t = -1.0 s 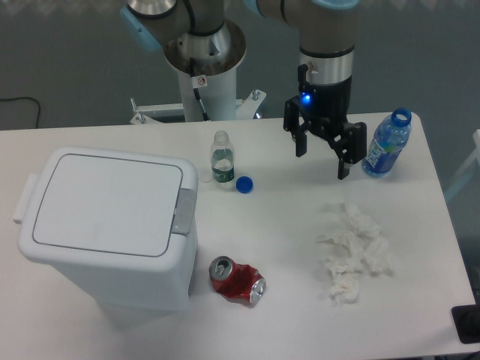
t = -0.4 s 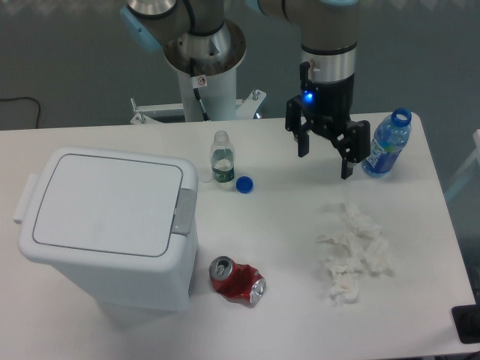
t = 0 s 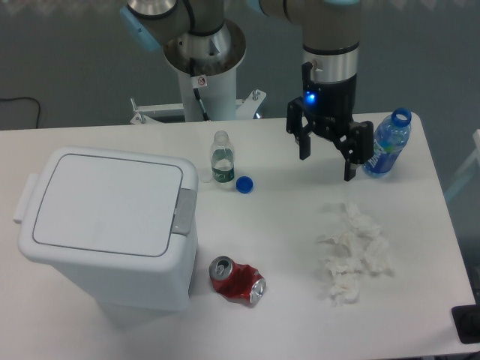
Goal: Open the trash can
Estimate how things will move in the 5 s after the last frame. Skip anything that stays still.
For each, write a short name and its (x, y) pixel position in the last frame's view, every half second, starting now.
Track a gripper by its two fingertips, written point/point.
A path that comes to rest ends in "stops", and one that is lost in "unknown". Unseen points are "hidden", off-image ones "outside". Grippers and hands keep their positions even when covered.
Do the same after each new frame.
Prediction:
white trash can lid: (107, 204) (107, 204) (107, 204) (107, 204) (107, 204) (107, 204) (107, 204) (107, 204) (107, 204) (92, 195) (40, 169)
gripper: (347, 176)/(306, 156) (347, 198)/(296, 183) (323, 202)/(268, 191) (292, 200)/(235, 192) (273, 202)/(214, 197) (263, 207)/(205, 201) (253, 213)/(196, 206) (248, 217)/(192, 209) stops

